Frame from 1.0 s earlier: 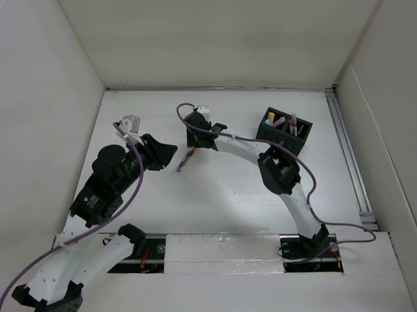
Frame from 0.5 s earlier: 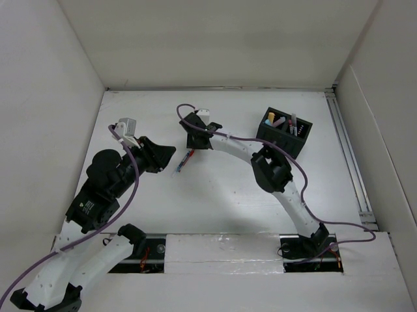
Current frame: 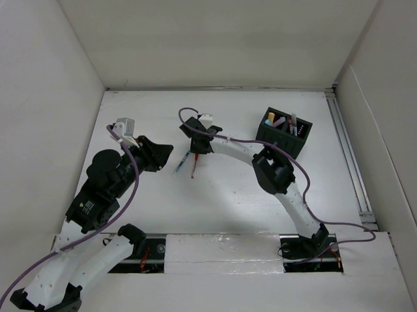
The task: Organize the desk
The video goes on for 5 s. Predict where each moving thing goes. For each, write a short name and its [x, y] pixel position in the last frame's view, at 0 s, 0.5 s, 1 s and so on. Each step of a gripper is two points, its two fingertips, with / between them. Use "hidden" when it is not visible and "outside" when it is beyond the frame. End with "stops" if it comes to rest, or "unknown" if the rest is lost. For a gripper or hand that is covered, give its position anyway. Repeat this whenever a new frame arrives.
red pen: [195, 164] [224, 174] [299, 116] [305, 106] [302, 103] [293, 126] stops
robot's left gripper: [167, 145]/[172, 145] [168, 144]/[174, 144] [176, 142]/[182, 142] [179, 140]/[186, 140] [178, 137]/[185, 137] [173, 134]/[182, 134] [164, 128]/[167, 128] [161, 133]/[167, 133] [170, 143]/[176, 143] stops
robot's right gripper: [197, 150]/[200, 150] [221, 156]/[223, 156] [297, 94]/[299, 94] [302, 91]/[303, 90] [298, 91]/[299, 90] [291, 109]/[302, 104] [243, 105]/[243, 104] [181, 148]/[192, 139] [184, 157]/[195, 152] [182, 157]/[188, 154] [181, 155]/[185, 153]

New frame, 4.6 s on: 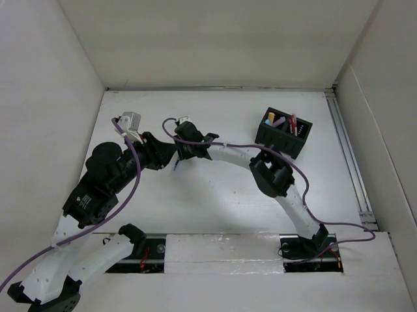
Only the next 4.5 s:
blue pen: [177, 162] [177, 161] [176, 160] [182, 161] [205, 162] [256, 140] [306, 105] [299, 114] [292, 126] [291, 129]
robot's left gripper: [172, 144]/[178, 144] [171, 143]/[177, 144] [169, 144]/[175, 144] [168, 144]/[174, 144] [166, 143]/[172, 143] [167, 133]/[178, 133] [165, 124]/[189, 122] [164, 124]/[190, 121] [163, 124]/[190, 121] [162, 116]/[189, 114]
robot's right gripper: [180, 155]/[187, 153] [181, 154]/[185, 153] [174, 146]/[181, 144] [178, 151]/[183, 150] [197, 162]/[197, 162] [254, 108]/[254, 108] [305, 92]/[305, 92] [293, 103]/[293, 103] [289, 113]/[305, 105] [269, 128]/[269, 128]

